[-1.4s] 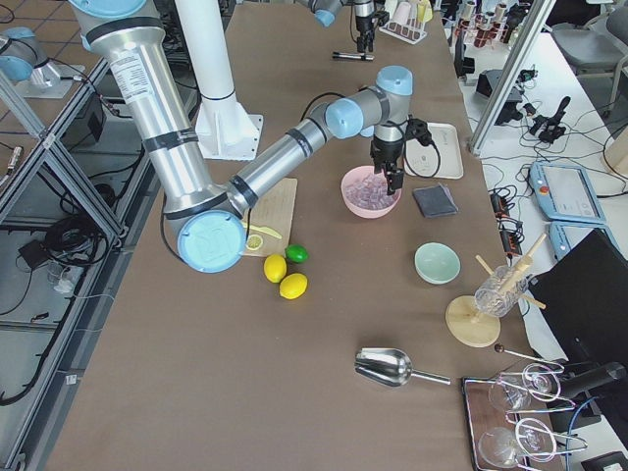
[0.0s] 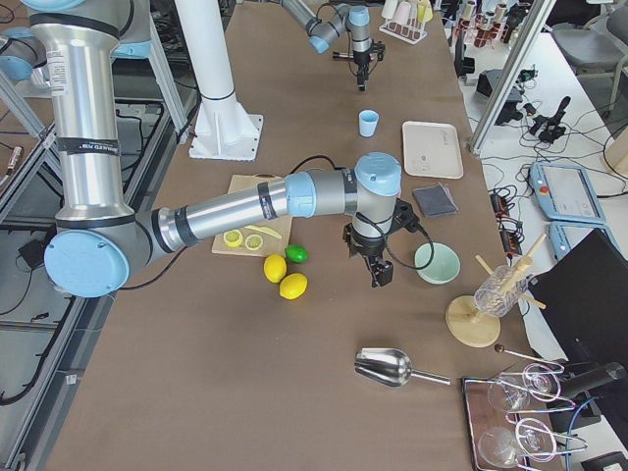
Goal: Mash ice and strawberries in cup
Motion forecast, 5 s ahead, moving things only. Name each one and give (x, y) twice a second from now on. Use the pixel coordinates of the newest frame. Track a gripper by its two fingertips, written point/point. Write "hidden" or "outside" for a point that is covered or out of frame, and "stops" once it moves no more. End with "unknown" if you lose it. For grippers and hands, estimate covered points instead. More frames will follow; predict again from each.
robot's left gripper: (365, 80)/(361, 90) (363, 82)/(360, 92) (362, 87)/(360, 93) (364, 88)/(362, 92) (371, 90)/(370, 94) (368, 98)/(368, 101) (369, 103)/(369, 107) (371, 107)/(371, 110) (371, 108)/(370, 112) (377, 91)/(378, 99) (383, 54)/(384, 61)
robot's right gripper: (354, 258)/(375, 284) (352, 260)/(373, 286) (351, 262)/(372, 288) (349, 266)/(369, 293) (347, 267)/(367, 293) (342, 275)/(362, 302) (337, 281)/(356, 309) (334, 282)/(354, 310) stops

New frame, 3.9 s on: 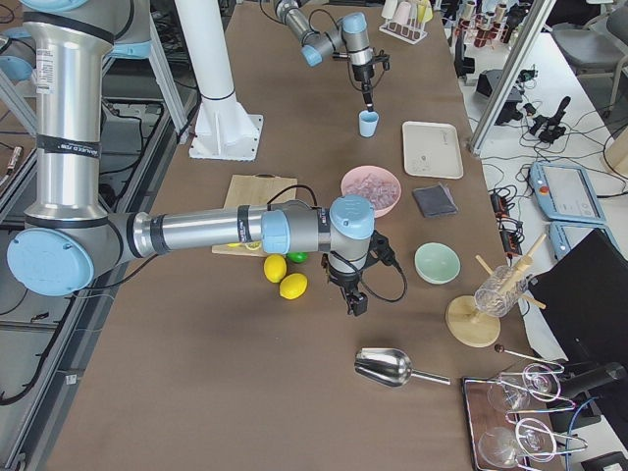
robot's left gripper: (371, 108)/(370, 112) (375, 96)/(375, 105) (384, 60)/(386, 68) (370, 43)/(370, 52) (362, 42)/(362, 51) (363, 44)/(363, 53) (363, 46)/(363, 55) (361, 48)/(361, 57) (360, 52)/(359, 59) (360, 56)/(359, 60) (363, 56)/(363, 58)

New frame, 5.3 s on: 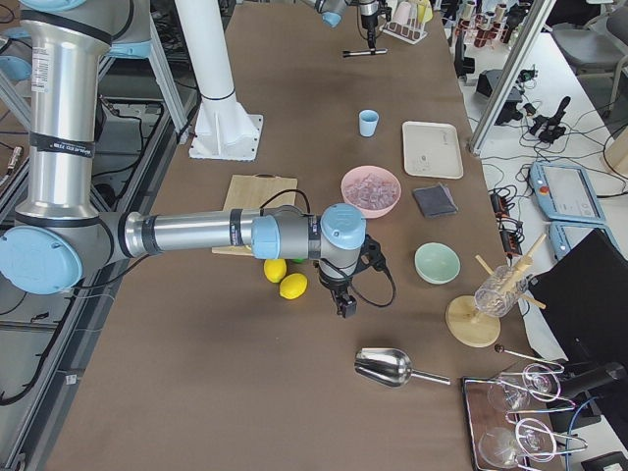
steel muddler with black tip: (365, 53) (376, 61) (384, 68) (386, 73) (388, 78) (387, 85) (385, 92) (391, 90) (396, 87) (391, 93) (385, 99)
robot's left gripper: (372, 53)/(371, 55) (390, 48)/(390, 51) (394, 66)/(394, 68) (397, 61)/(397, 63) (398, 68)/(398, 70) (395, 77)/(396, 79) (393, 85)/(393, 87) (393, 87)/(393, 90) (405, 76)/(405, 79) (399, 86)/(400, 89) (394, 91)/(394, 94)
robot's right gripper: (324, 281)/(341, 311) (326, 272)/(344, 301) (327, 269)/(345, 298) (328, 268)/(346, 297) (327, 270)/(345, 299) stops

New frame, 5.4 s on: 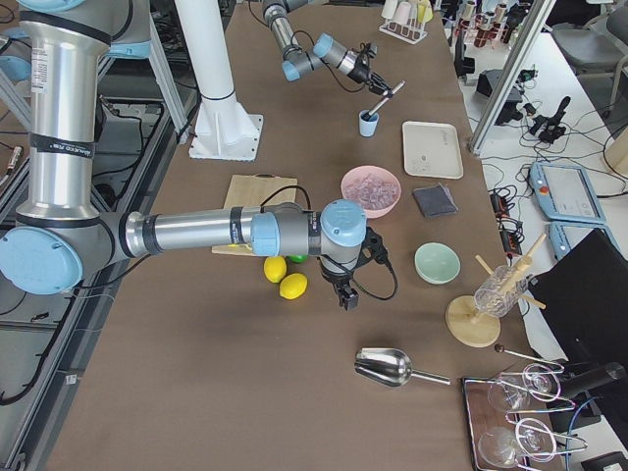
steel muddler with black tip: (384, 101) (396, 78) (398, 58) (381, 46) (365, 36) (359, 46) (356, 51) stops
robot's left gripper: (392, 93)/(392, 96) (405, 71)/(406, 74) (412, 52)/(413, 55) (388, 37)/(389, 39) (371, 37)/(370, 40) (364, 47)/(363, 51) (369, 33)/(367, 41) (374, 3)/(375, 9) outside outside outside
robot's right gripper: (326, 273)/(343, 302) (326, 272)/(343, 302) (326, 272)/(343, 301) (328, 270)/(346, 299) (328, 269)/(346, 298) (327, 269)/(345, 298) (327, 269)/(345, 298) (326, 279)/(344, 309) (342, 286)/(359, 317) (347, 291)/(364, 322) (351, 295)/(366, 329)

